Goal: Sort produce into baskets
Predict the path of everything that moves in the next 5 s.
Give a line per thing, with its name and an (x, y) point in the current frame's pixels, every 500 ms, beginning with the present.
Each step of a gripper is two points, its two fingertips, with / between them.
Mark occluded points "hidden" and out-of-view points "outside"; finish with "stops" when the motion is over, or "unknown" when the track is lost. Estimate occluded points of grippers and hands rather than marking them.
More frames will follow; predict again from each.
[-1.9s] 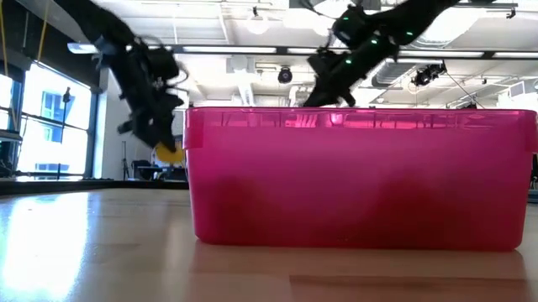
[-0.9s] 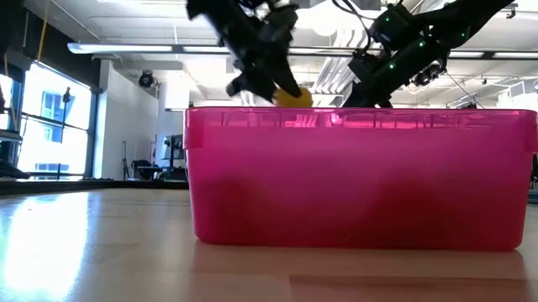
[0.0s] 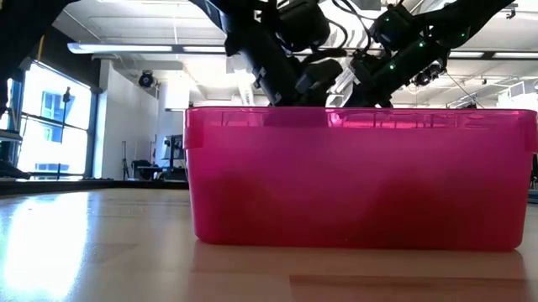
robot's left gripper: (320, 156)/(329, 151) (315, 159)/(333, 149) (293, 126)/(297, 123) (214, 93)/(214, 93) (39, 13)/(39, 13) outside outside outside outside outside outside

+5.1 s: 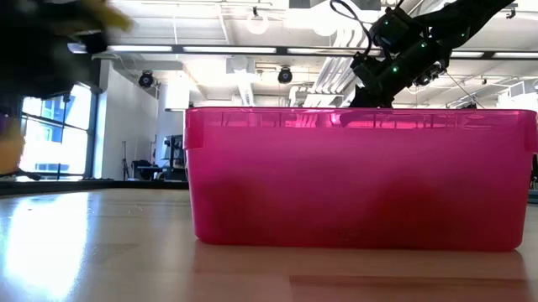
peach-colored fruit: (2, 145) (217, 129) (243, 118) hidden hidden hidden hidden hidden hidden hidden hidden
robot's left gripper: outside (212, 139)/(229, 127) (236, 125)/(252, 116) (233, 137)/(253, 130) (230, 142)/(258, 133) (230, 143)/(258, 133) (251, 113)/(252, 112) (244, 120)/(244, 120) (227, 130)/(227, 130) (227, 130)/(227, 130) (219, 142)/(219, 142)
robot's right gripper: (341, 121)/(341, 121) (342, 121)/(342, 121) (343, 123)/(343, 123) (343, 123)/(343, 123) (343, 123)/(343, 123) (343, 123)/(343, 123) (346, 139)/(346, 139) (392, 155)/(392, 155) (524, 143)/(528, 144) outside outside

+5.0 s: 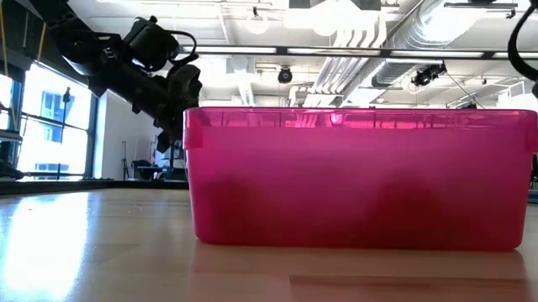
pink plastic bin: (360, 177) (360, 177) (360, 177) (360, 177) (360, 177) (352, 177) (349, 177) stops
robot's left gripper: (219, 142)/(219, 142) (218, 143)/(218, 143) (219, 143)/(219, 143) (219, 143)/(219, 143) (219, 143)/(219, 143) (221, 126)/(221, 126) (217, 108)/(217, 108) (210, 105)/(210, 105) (209, 107)/(209, 107) (201, 108)/(201, 108) (185, 95)/(185, 95)
robot's right gripper: outside outside outside outside outside (527, 103)/(530, 112) (276, 104)/(281, 108) (260, 148)/(263, 150) (260, 151)/(268, 156) (267, 147)/(267, 147) (256, 149)/(256, 149)

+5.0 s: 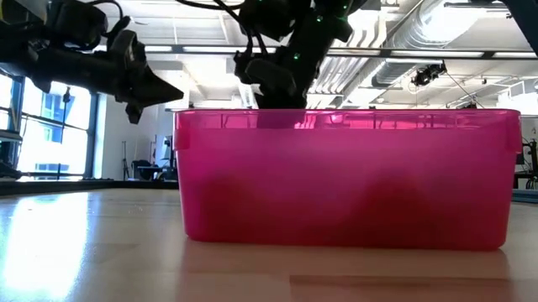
robot's left gripper: (185, 95)/(185, 95) (174, 94)/(174, 94) (159, 78)/(159, 78) (156, 77)/(156, 77) (141, 75)/(141, 75) (138, 86)/(138, 86) (140, 105)/(140, 105) stops
robot's right gripper: (256, 149)/(256, 149) (221, 136)/(221, 136) (271, 104)/(271, 104) (359, 98)/(359, 98) (404, 98)/(404, 98) (413, 97)/(413, 97) stops

